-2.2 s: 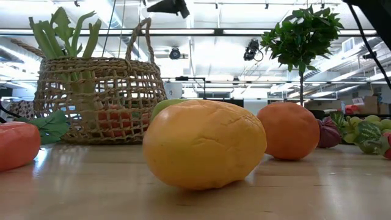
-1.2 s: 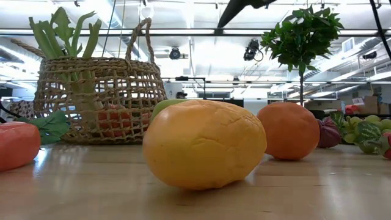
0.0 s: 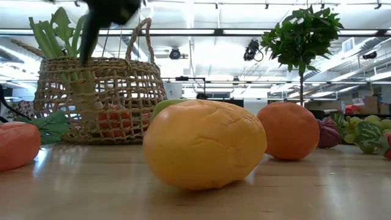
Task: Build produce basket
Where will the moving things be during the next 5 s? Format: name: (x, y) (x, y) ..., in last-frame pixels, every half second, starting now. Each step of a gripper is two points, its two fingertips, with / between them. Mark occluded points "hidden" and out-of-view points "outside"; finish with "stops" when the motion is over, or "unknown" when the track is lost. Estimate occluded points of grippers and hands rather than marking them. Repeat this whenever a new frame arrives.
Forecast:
orange-red carrot with green leaves: (21, 142) (21, 142) (21, 142) (40, 96) (62, 39) (81, 11) (95, 29) (100, 109) (101, 128) stops
robot's left gripper: (76, 62)/outside (45, 124)/outside (33, 166)/outside (3, 131)/outside (82, 17)/(66, 3) (101, 1)/outside (98, 25)/(104, 23) (93, 32)/(102, 26) outside outside outside
robot's right gripper: outside outside outside outside outside outside outside outside/(270, 20) outside outside outside

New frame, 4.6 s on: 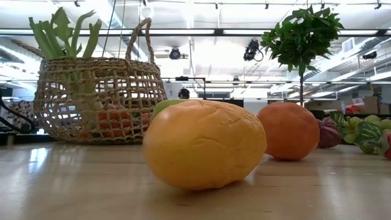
red-yellow apple: hidden hidden hidden hidden hidden hidden hidden (9, 62) (109, 1) (106, 2) (108, 41)
robot's left gripper: outside outside outside outside outside outside outside outside outside outside (99, 23)/(111, 17)
robot's right gripper: outside outside outside outside outside outside outside outside outside outside (248, 3)/(281, 23)

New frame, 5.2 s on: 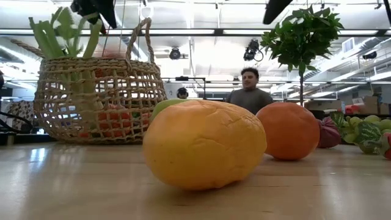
red-yellow apple: (109, 66) (122, 112) stops
green apple: (177, 127) (177, 127) (177, 127) (177, 127) (178, 127) (179, 128) (175, 129) (168, 130) (162, 131) (150, 131) (150, 131)
robot's left gripper: (104, 30)/(114, 24) outside outside outside outside outside outside outside outside outside outside
robot's right gripper: (232, 4)/(268, 26) outside/(244, 23) (189, 44)/(225, 69) (179, 62)/(217, 92) (173, 94)/(213, 120) (180, 111)/(221, 136) (183, 115)/(223, 140) (163, 101)/(204, 131) (154, 80)/(189, 116) (183, 87)/(194, 112) (173, 70)/(180, 97)

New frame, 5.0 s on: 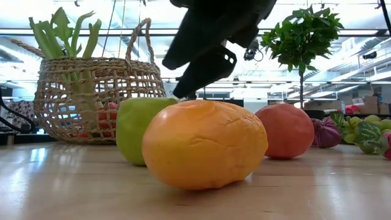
green apple: (150, 131) (150, 131) (150, 131) (151, 130) (148, 109) (136, 60) (124, 10) (126, 2) (132, 5) (136, 6) (135, 8)
robot's left gripper: outside outside outside outside outside outside outside outside outside outside/(135, 1) (117, 10)/(125, 15)
robot's right gripper: (173, 70)/(180, 97) (158, 67)/(173, 98) (154, 111)/(158, 117) (153, 113)/(155, 116) (139, 61)/(151, 80) outside/(125, 2) outside outside/(141, 6) outside/(146, 13) outside/(146, 15) outside/(144, 12)

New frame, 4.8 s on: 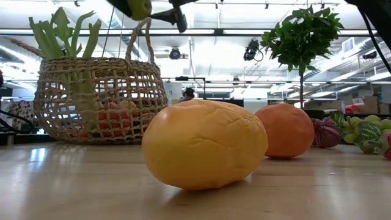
red-yellow apple: (122, 113) (122, 113) (108, 119) (93, 125) (84, 128) stops
green apple: (137, 5) (131, 12) (136, 52) (141, 93) (144, 117) stops
robot's left gripper: (121, 7)/(129, 12) (109, 14)/(116, 19) (93, 21)/(100, 25) outside outside outside outside outside outside outside outside
robot's right gripper: outside/(147, 14) outside/(147, 17) outside/(149, 20) outside/(155, 16) outside/(194, 20) (231, 28)/(238, 52) (272, 36)/(277, 66) (292, 70)/(300, 92) (294, 72)/(282, 92) (289, 106)/(273, 117) (295, 132)/(280, 133)

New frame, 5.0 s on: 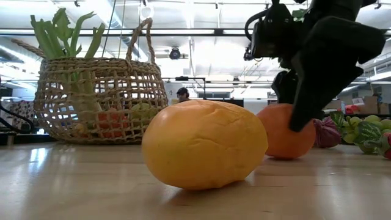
round orange: (285, 131) (244, 70) hidden hidden hidden hidden hidden hidden hidden (125, 47) (129, 108)
robot's left gripper: outside outside outside outside outside outside outside outside outside (106, 4)/(109, 2) (114, 5)/outside
robot's right gripper: (295, 132)/(280, 133) (266, 101)/(268, 114) outside/(201, 5) outside outside outside outside outside outside outside outside/(199, 17)

